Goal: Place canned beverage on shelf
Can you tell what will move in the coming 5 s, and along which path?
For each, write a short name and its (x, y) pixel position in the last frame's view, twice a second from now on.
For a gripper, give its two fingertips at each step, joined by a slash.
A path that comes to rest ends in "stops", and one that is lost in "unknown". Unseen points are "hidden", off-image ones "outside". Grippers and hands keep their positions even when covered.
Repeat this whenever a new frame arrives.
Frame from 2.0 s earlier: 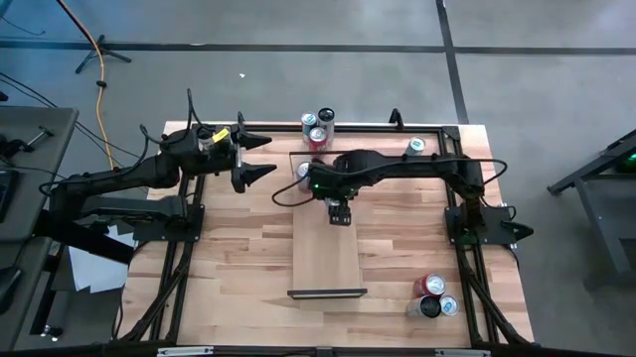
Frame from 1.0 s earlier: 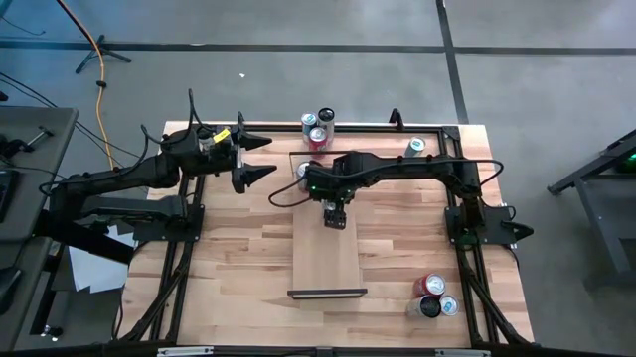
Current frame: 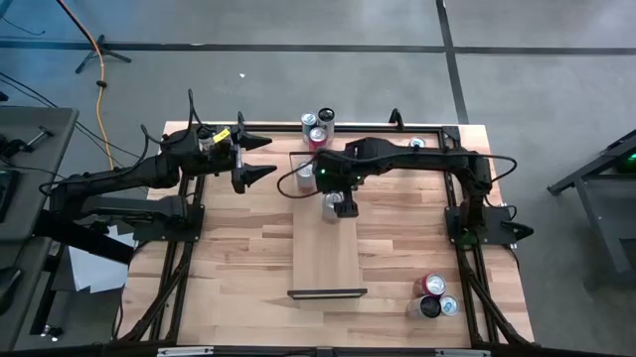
silver and red can: (333, 206) (333, 206) (333, 206) (333, 206) (333, 206) (333, 206) (333, 206) (333, 206) (335, 206) (337, 195) (335, 186)
robot's right gripper: (335, 207)/(333, 182) (349, 216)/(328, 199) (343, 213)/(320, 198) (344, 213)/(321, 199) (334, 213)/(317, 193) (327, 213)/(312, 191) (337, 214)/(320, 195) (340, 213)/(322, 195) (337, 211)/(325, 197) (336, 198)/(339, 180) (328, 184)/(342, 173)

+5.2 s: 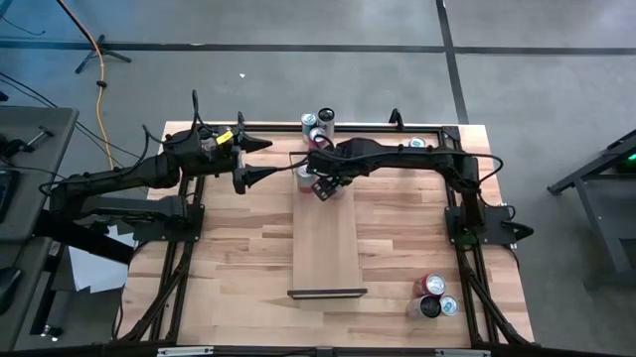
robot's right gripper: (328, 185)/(342, 174) (324, 187)/(340, 176) (324, 187)/(339, 175) (323, 190)/(340, 175) (331, 182)/(341, 161) (335, 179)/(332, 154) (333, 182)/(327, 159) (336, 184)/(327, 162) (338, 189)/(327, 169) stops

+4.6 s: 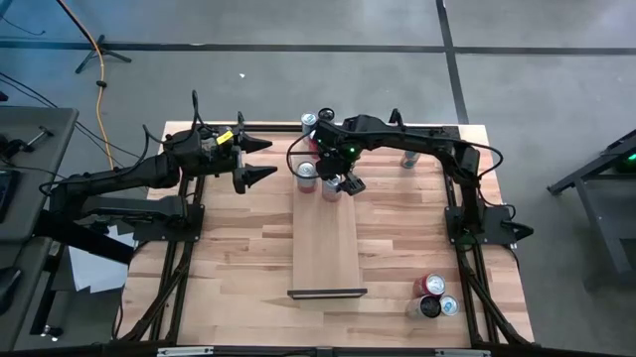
silver and red can: (332, 185) (332, 182) (334, 173) (332, 175) stops
robot's left gripper: (273, 145)/(276, 166) (273, 145)/(276, 166) (273, 145)/(276, 167) (273, 145)/(276, 166) (273, 145)/(276, 167) (273, 145)/(276, 167) (273, 145)/(276, 166) (272, 140)/(275, 162) (271, 138)/(274, 161) (262, 133)/(267, 154) (266, 151)/(266, 156)
robot's right gripper: (336, 192)/(325, 175) (334, 186)/(328, 169) (330, 174)/(338, 158) (326, 176)/(335, 160) (325, 177)/(334, 162) (322, 179)/(333, 162) (324, 179)/(333, 161) (345, 168)/(352, 148) (376, 164)/(381, 148) (367, 174)/(367, 173) (356, 168)/(356, 168)

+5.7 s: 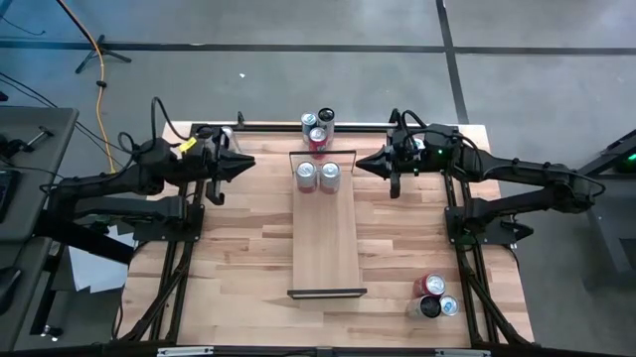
robot's left gripper: (255, 160)/(255, 160) (254, 161)/(254, 161) (254, 161)/(254, 161) (254, 160)/(254, 160) (254, 160)/(254, 160) (253, 148)/(254, 153) (256, 135)/(262, 150) (214, 120)/(235, 129) (201, 122)/(224, 124) (192, 130)/(215, 126) (195, 140)/(216, 132)
robot's right gripper: (356, 163)/(356, 163) (356, 163)/(356, 163) (356, 165)/(356, 165) (356, 165)/(356, 165) (356, 164)/(356, 164) (356, 164)/(356, 164) (356, 164)/(356, 164) (356, 164)/(356, 164) (356, 165)/(356, 165) (358, 172)/(358, 172) (360, 177)/(360, 177)

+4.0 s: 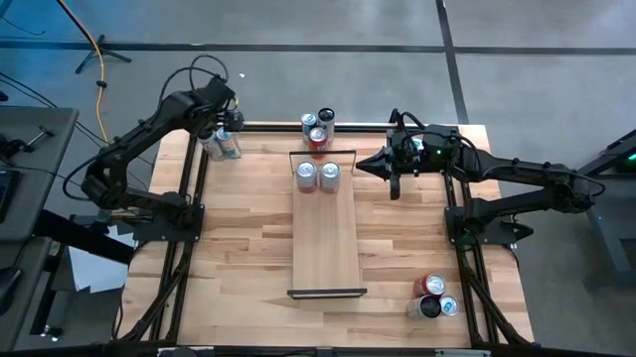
tall silver can with black top: (211, 144) (211, 144) (211, 144) (211, 144) (211, 144) (214, 144) (216, 144) (213, 146) (218, 127) (224, 109) (243, 115)
robot's left gripper: (201, 122)/(224, 124) (192, 130)/(215, 126) (195, 140)/(216, 132) (193, 137)/(213, 128) (192, 140)/(212, 131) (195, 142)/(214, 132) (199, 141)/(210, 135) (197, 141)/(207, 136) (183, 135)/(193, 129) (173, 108)/(184, 104) (237, 104)/(243, 107)
robot's right gripper: (356, 165)/(356, 165) (358, 172)/(358, 172) (360, 177)/(360, 177) stops

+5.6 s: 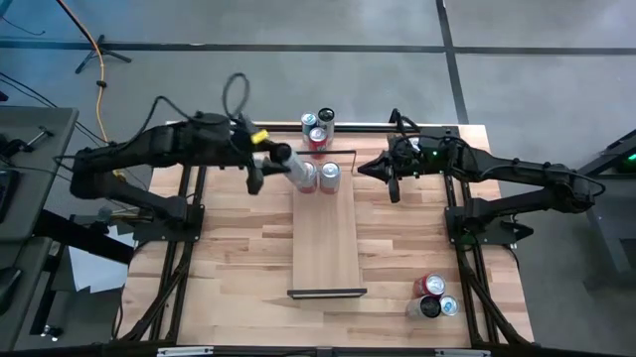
tall silver can with black top: (291, 165) (296, 172) (301, 180) (306, 188) stops
robot's left gripper: (283, 150)/(287, 162) (289, 159)/(292, 172) (297, 167)/(302, 179) (304, 172)/(309, 182) (302, 178)/(309, 187) (302, 179)/(308, 191) (302, 180)/(308, 192) (301, 177)/(310, 193) (301, 162)/(309, 182) (275, 146)/(283, 166) (269, 178)/(272, 193)
robot's right gripper: (357, 169)/(357, 169) (357, 158)/(357, 158) (357, 159)/(357, 159) (356, 160)/(356, 160) (356, 161)/(356, 161) (356, 162)/(356, 162) (356, 162)/(356, 162) (356, 162)/(356, 162) (356, 162)/(356, 162) (356, 160)/(356, 160) (356, 151)/(356, 151)

